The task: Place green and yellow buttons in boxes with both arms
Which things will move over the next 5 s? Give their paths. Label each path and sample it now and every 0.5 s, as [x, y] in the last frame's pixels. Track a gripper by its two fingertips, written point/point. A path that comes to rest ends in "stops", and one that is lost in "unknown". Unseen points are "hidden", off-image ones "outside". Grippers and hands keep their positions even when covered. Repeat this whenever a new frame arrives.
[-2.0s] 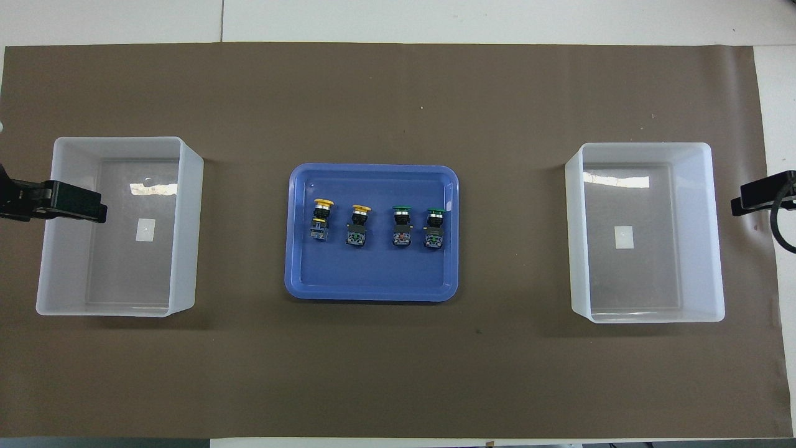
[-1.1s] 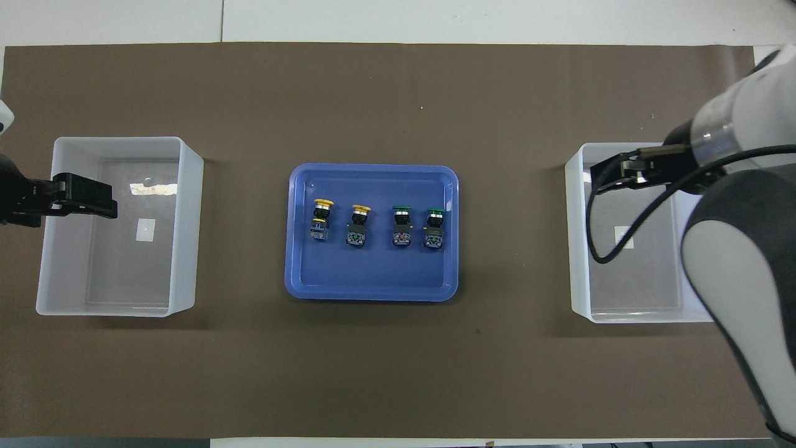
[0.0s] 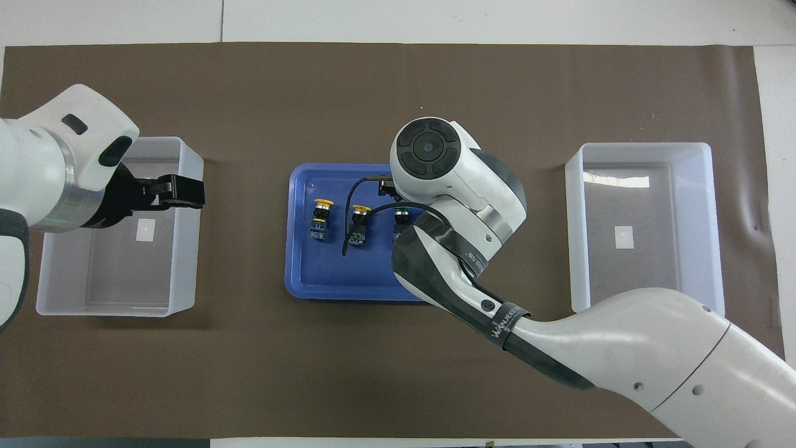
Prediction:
green button: [402, 227] [402, 227] [402, 227] [402, 227] hidden hidden hidden hidden [625, 174] [641, 211] [627, 239]
robot's left gripper: [194, 199]/[129, 207] [211, 202]/[152, 207] [272, 201]/[222, 201] [274, 201]/[225, 199] [259, 197]/[210, 194] [257, 196]/[208, 194] [257, 196]/[208, 193] [263, 194]/[215, 191] [317, 204]/[276, 200] [328, 210]/[291, 207] [330, 214]/[294, 211]
robot's right gripper: [443, 194]/[398, 192] [451, 198]/[421, 195] [444, 210]/[416, 207] [418, 216]/[390, 213] [411, 225]/[384, 224] [417, 227]/[390, 227] [417, 228]/[396, 227] [451, 204]/[426, 206] [645, 179]/[617, 185] [655, 213]/[633, 218] [663, 222]/[626, 229]

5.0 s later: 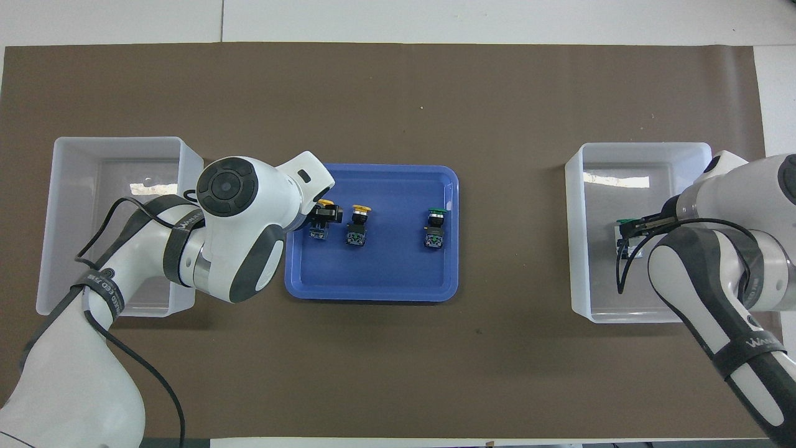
yellow button: [321, 219] [321, 219] [321, 219] [321, 219] [321, 219] [304, 213] [193, 213] [126, 224] [135, 239] [144, 244] [144, 244]
green button: [434, 229] [434, 229] [434, 229] [434, 229] [434, 229] [434, 229] [434, 229] [502, 201] [624, 189] [649, 213] [638, 219]
robot's left gripper: [329, 214]/[293, 211] [334, 217]/[300, 214] [332, 221]/[301, 219] [334, 223]/[306, 221] [328, 223]/[313, 222] [316, 218]/[301, 218] [185, 207]/[167, 206] [128, 229]/[112, 228] [128, 242]/[109, 239] [123, 216]/[76, 206] [304, 204]/[252, 202]
robot's right gripper: [660, 223]/[626, 230] [616, 181]/[562, 185] [482, 189]/[430, 187] [453, 209]/[407, 206] [450, 222]/[414, 221] [444, 224]/[418, 224] [438, 233]/[419, 234] [474, 202]/[452, 204] [674, 194]/[650, 199] [663, 216]/[632, 222] [763, 199]/[700, 206]

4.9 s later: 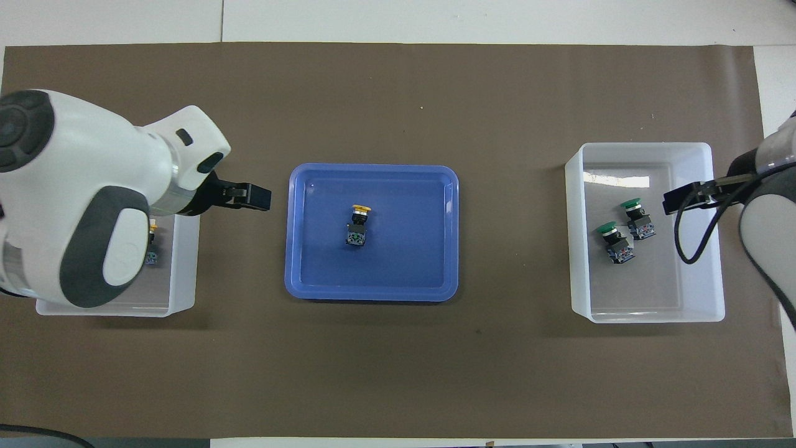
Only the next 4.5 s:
yellow button: [358, 225] [358, 225] [358, 225] [358, 225] hidden [162, 193] [148, 210] [157, 226] [165, 230] [165, 230]
robot's left gripper: [260, 201]/[208, 197] [368, 223]/[321, 221] [373, 223]/[329, 223] [369, 226]/[334, 226] [362, 225]/[343, 225] [256, 196]/[233, 197] [144, 215]/[123, 212] [149, 219]/[101, 211] [98, 187]/[34, 187] [83, 217]/[12, 219]
robot's right gripper: [726, 199]/[669, 207] outside/[746, 204] outside/[741, 197] outside/[742, 196] stops

